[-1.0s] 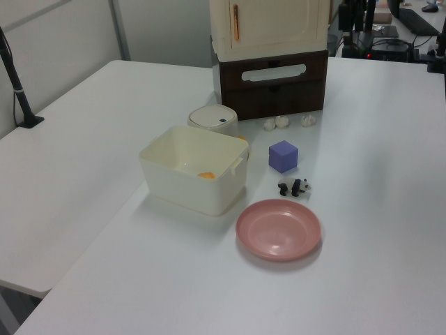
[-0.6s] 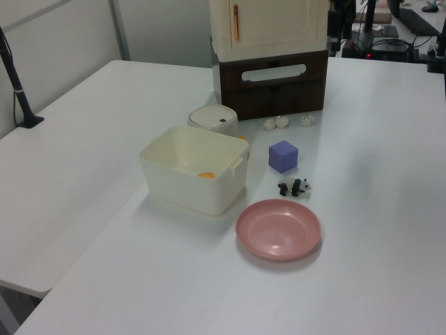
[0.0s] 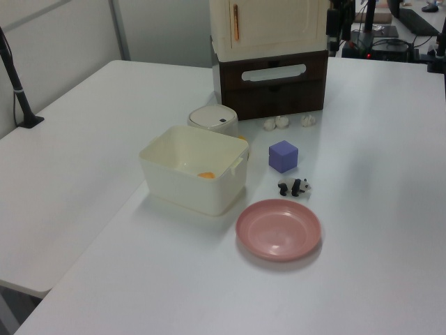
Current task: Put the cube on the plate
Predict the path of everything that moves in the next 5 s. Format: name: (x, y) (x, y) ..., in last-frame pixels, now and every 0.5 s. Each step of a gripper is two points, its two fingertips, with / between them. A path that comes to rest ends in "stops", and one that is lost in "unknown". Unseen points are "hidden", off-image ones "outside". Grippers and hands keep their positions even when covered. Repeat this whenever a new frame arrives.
purple cube: (283, 156) (283, 156) (283, 156) (282, 158) (281, 160) (283, 160) (284, 160) (282, 159) (286, 155) (295, 146) (297, 200)
gripper: (346, 40)/(335, 51) (335, 45)/(324, 55) (308, 85)/(294, 96) (290, 132)/(269, 143) (288, 157)/(268, 169) (291, 155)/(271, 169) (298, 147)/(279, 161) (300, 156)/(282, 171) (297, 159)/(287, 168) (308, 147)/(302, 157) (315, 196)/(308, 210)

